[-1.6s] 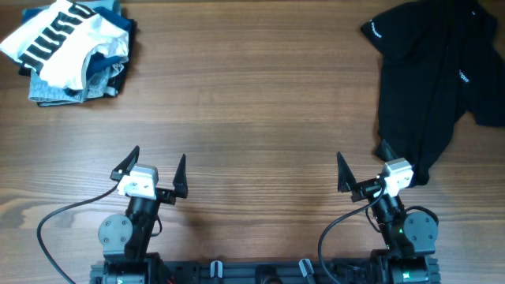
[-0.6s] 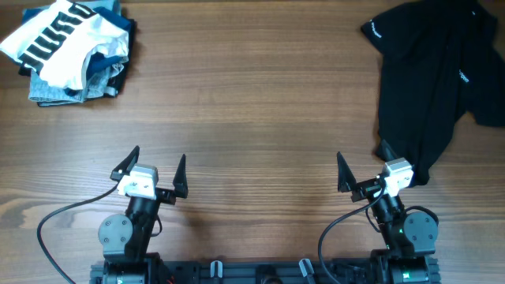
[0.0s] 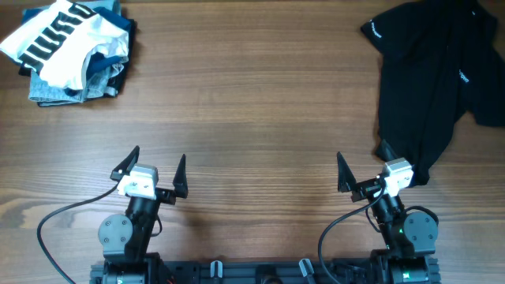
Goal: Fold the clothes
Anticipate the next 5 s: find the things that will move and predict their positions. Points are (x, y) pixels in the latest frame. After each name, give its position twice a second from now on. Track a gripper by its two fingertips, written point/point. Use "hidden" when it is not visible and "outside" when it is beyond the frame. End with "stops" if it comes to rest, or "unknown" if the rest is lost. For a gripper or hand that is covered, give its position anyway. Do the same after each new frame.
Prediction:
robot's left gripper: (140, 147)/(182, 156) (139, 147)/(182, 156) (139, 147)/(182, 156) (139, 147)/(182, 156) (139, 147)/(182, 156) (139, 147)/(181, 154) (131, 93)/(174, 95) (139, 87)/(179, 86) (144, 88)/(182, 87) (140, 84)/(179, 83) (139, 84)/(179, 83)
robot's right gripper: (340, 153)/(381, 141) (340, 153)/(381, 141) (340, 153)/(381, 141) (340, 153)/(381, 141) (340, 153)/(381, 141) (344, 150)/(387, 138) (347, 79)/(390, 71) (357, 89)/(390, 99) (383, 116)/(385, 117) (367, 111)/(385, 118) (387, 134)/(392, 137)

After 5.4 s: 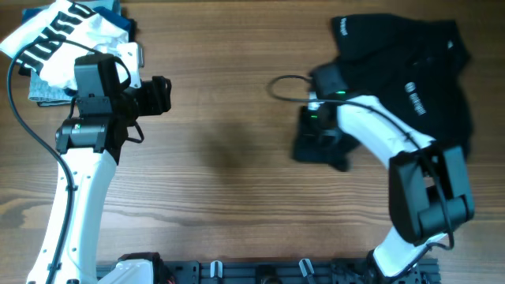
black polo shirt: (392, 88) (368, 95) (345, 103) (343, 102) (343, 102) (339, 98) (322, 90) (298, 86) (273, 81) (262, 82) (272, 93)
robot's left gripper: (142, 84)/(170, 83) (133, 86)/(171, 84) (235, 140)/(262, 150) (254, 140)/(272, 153) (253, 144)/(267, 155) (246, 139)/(246, 139) (162, 80)/(162, 80) (161, 82)/(161, 82) (142, 62)/(142, 62) (84, 77)/(84, 77) (136, 36)/(136, 36)
robot's right gripper: (304, 129)/(304, 129) (274, 92)/(310, 95) (339, 85)/(373, 97) (339, 83)/(373, 95) (339, 83)/(373, 95) (343, 101)/(371, 111) (337, 129)/(365, 138) (291, 173)/(313, 175) (355, 87)/(356, 87) outside (436, 23)/(437, 23)

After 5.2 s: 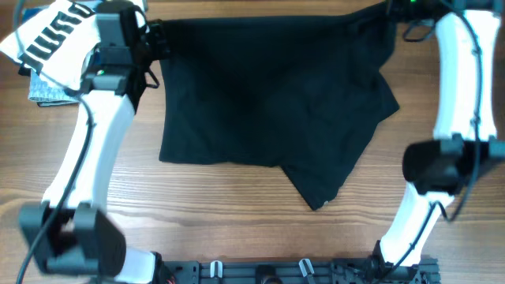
black polo shirt: (275, 97) (267, 93) (272, 108) (275, 115) (275, 115) (275, 115) (275, 115) (277, 118) (280, 125) (279, 124) (272, 114)
robot's left gripper: (157, 27)/(157, 27) (145, 23)/(145, 23) (151, 63)/(151, 63) (151, 93)/(163, 90) (127, 120)/(166, 107) (146, 156)/(165, 136) (163, 147)/(163, 146) (163, 147)/(163, 146) (165, 158)/(165, 158) (150, 150)/(150, 150) (151, 127)/(152, 127)
robot's right gripper: (389, 8)/(389, 8) (350, 8)/(351, 8) (356, 61)/(356, 61) (352, 94)/(365, 96) (356, 77)/(378, 81) (322, 145)/(337, 152) (326, 153)/(334, 157) (303, 196)/(323, 203) (323, 191)/(323, 192) (347, 153)/(347, 153) (340, 92)/(340, 92)

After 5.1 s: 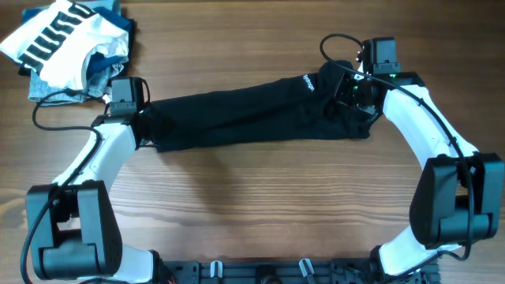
black polo shirt: (271, 112) (276, 111) (262, 114) (249, 116) (262, 115) (268, 115) (270, 115) (270, 115) (270, 115) (284, 110) (272, 112)
robot's left gripper: (151, 125)/(152, 124) (138, 118)/(171, 104) (163, 124)/(172, 122) (127, 120)/(127, 120) (196, 105)/(196, 105) (220, 106)/(231, 107) (206, 118)/(239, 120) (161, 104)/(198, 101) (127, 110)/(166, 103) (127, 110)/(166, 103) (127, 105)/(166, 98)
robot's right gripper: (340, 95)/(341, 95) (335, 78)/(364, 86) (336, 83)/(365, 90) (336, 84)/(365, 91) (336, 85)/(365, 91) (336, 85)/(365, 92) (334, 88)/(364, 96) (345, 97)/(368, 107) (323, 110)/(330, 114) (360, 103)/(360, 103) (247, 106)/(248, 106)

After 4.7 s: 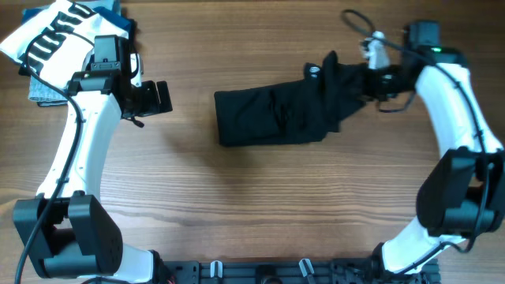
black polo shirt: (294, 106) (257, 116) (254, 117) (260, 118) (254, 105) (119, 21) (45, 11) (45, 10) (55, 27) (59, 33) (60, 34)
robot's left gripper: (127, 109)/(166, 101) (127, 105)/(166, 98) (133, 105)/(171, 98) (205, 115)/(231, 120) (256, 113)/(257, 113) outside outside outside (40, 54)/(43, 37) (0, 11)/outside (57, 28)/(93, 22)
robot's right gripper: (334, 89)/(334, 89) (225, 108)/(231, 107) (254, 79)/(280, 78) (310, 74)/(338, 78) (318, 75)/(347, 81) (333, 74)/(361, 86) (334, 81)/(361, 92) (333, 82)/(360, 93) (331, 80)/(359, 92) (329, 76)/(357, 87) (325, 79)/(353, 90)

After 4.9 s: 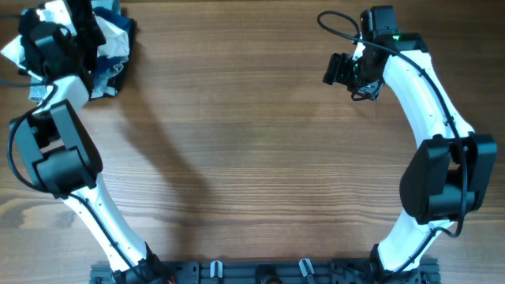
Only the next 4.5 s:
robot's left gripper: (55, 25)/(92, 18) (56, 36)/(93, 28) (46, 25)/(86, 15) (48, 28)/(87, 18) (48, 28)/(87, 19) (48, 29)/(87, 19) (48, 29)/(87, 19) (48, 30)/(87, 20) (17, 15)/(75, 8) (66, 127)/(119, 118)
robot's right gripper: (325, 80)/(353, 90) (326, 74)/(360, 85) (429, 10)/(490, 23) (426, 22)/(488, 32) (358, 126)/(402, 119) (349, 147)/(389, 142) stops

